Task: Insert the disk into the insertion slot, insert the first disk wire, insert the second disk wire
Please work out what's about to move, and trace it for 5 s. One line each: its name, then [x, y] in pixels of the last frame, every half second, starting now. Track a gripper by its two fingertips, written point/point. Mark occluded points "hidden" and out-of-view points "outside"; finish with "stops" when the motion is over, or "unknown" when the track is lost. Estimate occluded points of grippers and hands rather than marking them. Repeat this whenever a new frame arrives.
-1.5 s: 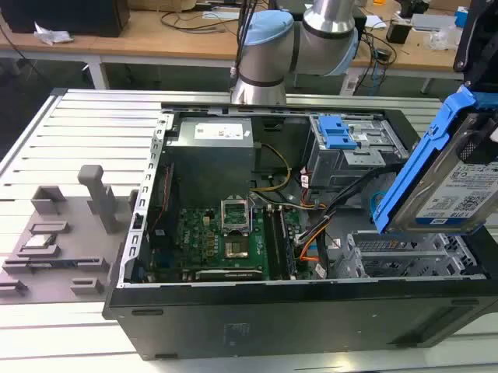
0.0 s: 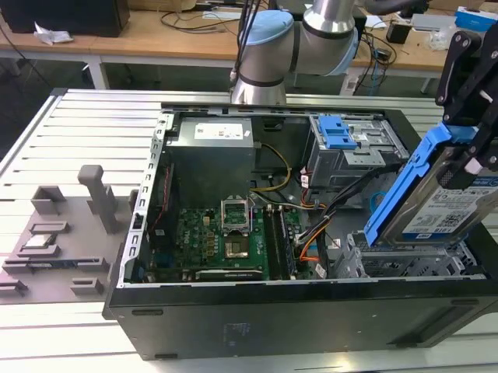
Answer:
hard disk in blue caddy: [447, 186] [440, 192] [434, 197] [428, 204] [421, 212] [416, 218] [413, 222] [410, 225] [398, 245] [386, 263] [386, 263]
black two-finger gripper: [451, 181]/[446, 168] [444, 186]/[439, 173] [437, 190]/[433, 178] [431, 197]/[428, 185] [426, 205]/[422, 193] [420, 212]/[417, 200] [418, 216]/[415, 204] [415, 220]/[412, 207] [412, 220]/[403, 208] [410, 218]/[395, 208] [408, 215]/[399, 206]

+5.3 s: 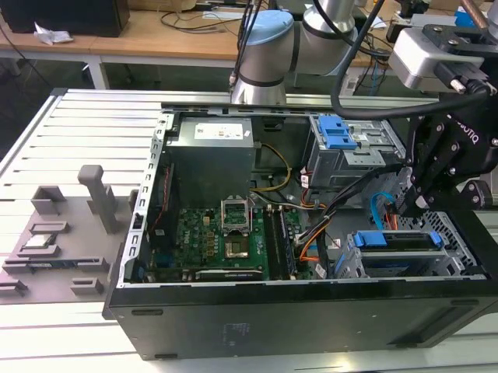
black two-finger gripper: [408, 213]/[402, 205] [408, 213]/[402, 205] [411, 213]/[405, 205] [419, 213]/[413, 206] [427, 214]/[421, 206] [427, 209]/[421, 202] [424, 206]/[417, 199] [419, 204]/[412, 196] [413, 200]/[407, 193] stops

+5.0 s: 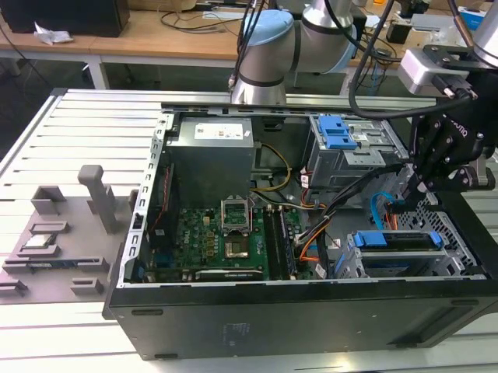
red and orange power cable with black connector: [396, 213] [396, 213] [396, 213] [396, 213] [396, 214] [397, 215] [402, 220] stops
black two-finger gripper: [412, 200]/[406, 193] [413, 206]/[404, 194] [412, 209]/[403, 195] [411, 210]/[402, 197] [410, 208]/[405, 201] [412, 211]/[407, 204] [416, 223]/[411, 216] [417, 230]/[412, 223] [416, 233]/[411, 226] stops

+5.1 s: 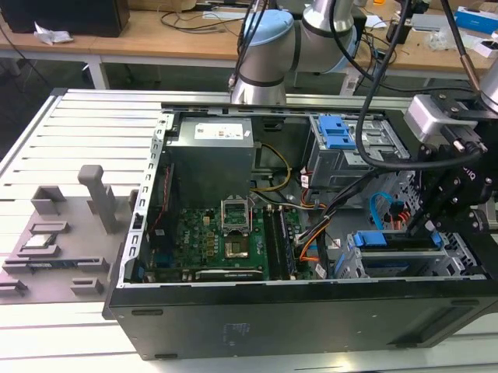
black two-finger gripper: [416, 235]/[410, 228] [416, 236]/[410, 229] [417, 234]/[412, 227] [421, 228]/[416, 221] [425, 221]/[419, 214] [429, 214]/[423, 207] [433, 207]/[427, 200] [424, 209]/[417, 201] [414, 211]/[408, 201] [405, 212]/[398, 202] [397, 213]/[390, 202]

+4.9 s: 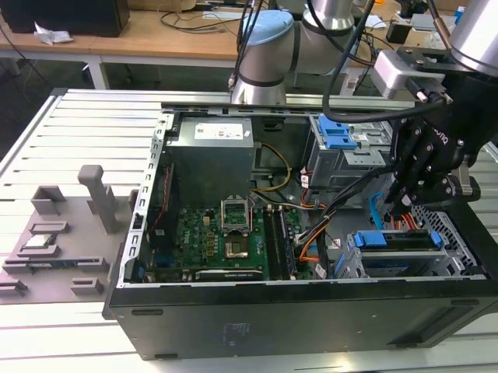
blue SATA data cable: [381, 206] [381, 206] [381, 209] [383, 214] stops
black two-finger gripper: [397, 214]/[390, 202] [396, 213]/[391, 204] [396, 219]/[392, 212] [398, 231]/[393, 223] [401, 234]/[396, 226] [402, 235]/[397, 227] [402, 235]/[398, 227] [402, 235]/[398, 227] [403, 233]/[398, 225] [405, 230]/[400, 221] [407, 227]/[401, 217]

